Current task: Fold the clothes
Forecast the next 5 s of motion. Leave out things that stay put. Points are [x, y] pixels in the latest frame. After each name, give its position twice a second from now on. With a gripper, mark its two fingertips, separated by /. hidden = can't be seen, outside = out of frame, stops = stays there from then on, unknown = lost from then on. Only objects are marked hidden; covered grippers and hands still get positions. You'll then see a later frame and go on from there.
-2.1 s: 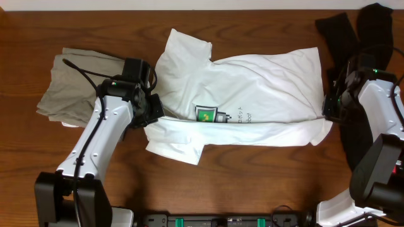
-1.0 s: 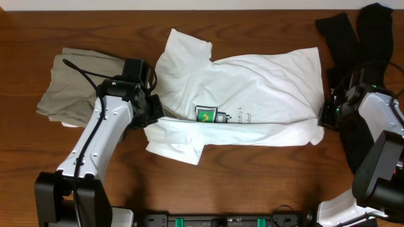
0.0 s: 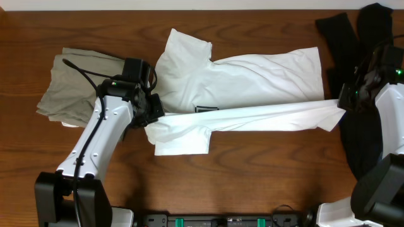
robot's left gripper: [153, 116]/[154, 116] [151, 101]/[152, 100] [151, 100]/[152, 100] [151, 100]/[152, 100] [151, 100]/[152, 100] [149, 103]/[155, 100] [152, 109]/[159, 105] [146, 147]/[159, 142] [154, 145]/[167, 139] [182, 138]/[182, 138] [177, 86]/[178, 86]
robot's right gripper: [348, 107]/[348, 107] [342, 112]/[342, 112] [335, 114]/[336, 115] [326, 123]/[328, 123] [316, 127]/[317, 128] [320, 128]/[322, 128] [331, 132]/[333, 133] stops

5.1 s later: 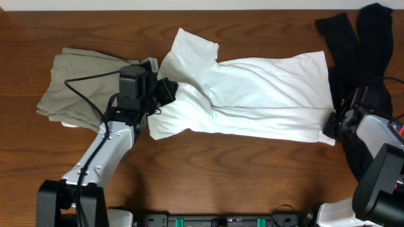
white t-shirt: [239, 97] [239, 97] [239, 97] [239, 97] [239, 97] [239, 97] [236, 100] [234, 105] [231, 107] stops
robot's left gripper: [176, 83]/[176, 83] [166, 88]/[179, 81] [164, 125]/[182, 116] [152, 137]/[170, 129] [150, 132]/[165, 125] [152, 136]/[164, 130] [139, 130]/[140, 129] [132, 139]/[133, 139] [126, 149]/[135, 145] [126, 149]/[135, 145] [126, 124]/[145, 115]
robot's right gripper: [331, 132]/[332, 133] [331, 132]/[332, 133] [331, 132]/[332, 133] [331, 132]/[332, 133] [331, 133]/[332, 133] [331, 133]/[332, 133] [331, 133]/[332, 134] [330, 133]/[332, 134] [328, 127]/[330, 128] [329, 121]/[335, 124] [332, 111]/[338, 114]

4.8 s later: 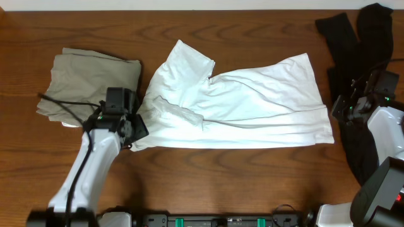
white t-shirt: [231, 107] [231, 107] [230, 108] [227, 111] [228, 117] [229, 122] stops
robot's left gripper: [120, 136]/[140, 127] [144, 106]/[161, 101] [160, 120]/[177, 117] [157, 139]/[174, 136] [154, 140]/[174, 137] [153, 62]/[183, 64] [149, 59]/[174, 58] [158, 67]/[176, 67] [171, 72]/[171, 72] stops
robot's right gripper: [335, 111]/[341, 114] [319, 107]/[325, 109] [305, 114]/[311, 115] [305, 125]/[311, 127] [313, 134]/[318, 136] [321, 95]/[334, 99] [319, 101]/[331, 104] [319, 101]/[331, 104] [320, 101]/[331, 103] [324, 87]/[334, 89] [307, 76]/[321, 77]

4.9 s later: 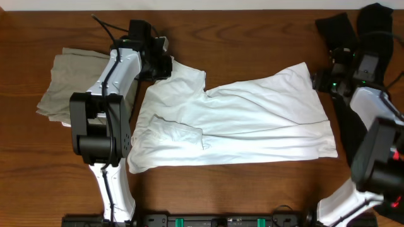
white t-shirt: [229, 122] [229, 122] [229, 122] [230, 122] [234, 122] [235, 126] [236, 129] [237, 133] [238, 135] stops
robot's left gripper: [169, 73]/[170, 73] [174, 74]/[174, 74] [176, 74]/[176, 74] [175, 75]/[176, 75] [169, 74]/[170, 74] [161, 94]/[162, 94] [143, 89]/[144, 89] [143, 104]/[143, 104] [144, 115]/[145, 115] [153, 133]/[153, 132] [152, 148]/[153, 148]
robot's right gripper: [311, 75]/[325, 77] [297, 68]/[313, 68] [296, 68]/[310, 68] [303, 69]/[303, 69] [328, 67]/[328, 67] [332, 94]/[332, 94] [340, 100]/[340, 100] [338, 106]/[338, 106] [345, 113]/[345, 113] stops

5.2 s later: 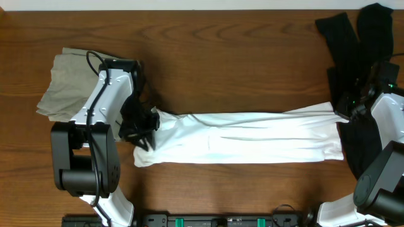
robot's left gripper: [149, 150]/[155, 149] [151, 144]/[157, 143] [169, 132]/[171, 132] [173, 133]/[174, 133] [173, 133]/[174, 133] [173, 133]/[174, 133] [173, 133]/[174, 133] [173, 133]/[174, 133] [173, 133]/[173, 133] [165, 122]/[166, 122] [165, 121]/[166, 121]
robot's right gripper: [346, 114]/[346, 114] [346, 114]/[346, 114] [344, 121]/[344, 121] [336, 124]/[347, 129] [326, 133]/[340, 140] [325, 130]/[343, 140] [328, 130]/[343, 139] [330, 130]/[330, 130] [338, 124]/[338, 124] [338, 121]/[338, 121] [293, 118]/[293, 118]

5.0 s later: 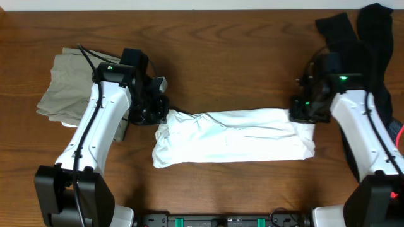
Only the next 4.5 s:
robot's right gripper: [293, 118]/[293, 118] [265, 123]/[265, 123] [244, 129]/[250, 128] [241, 130]/[247, 129] [256, 109]/[260, 108] [266, 112]/[269, 112] [264, 112]/[267, 112] [244, 116]/[247, 116] [251, 111]/[255, 110] [260, 115]/[264, 115]

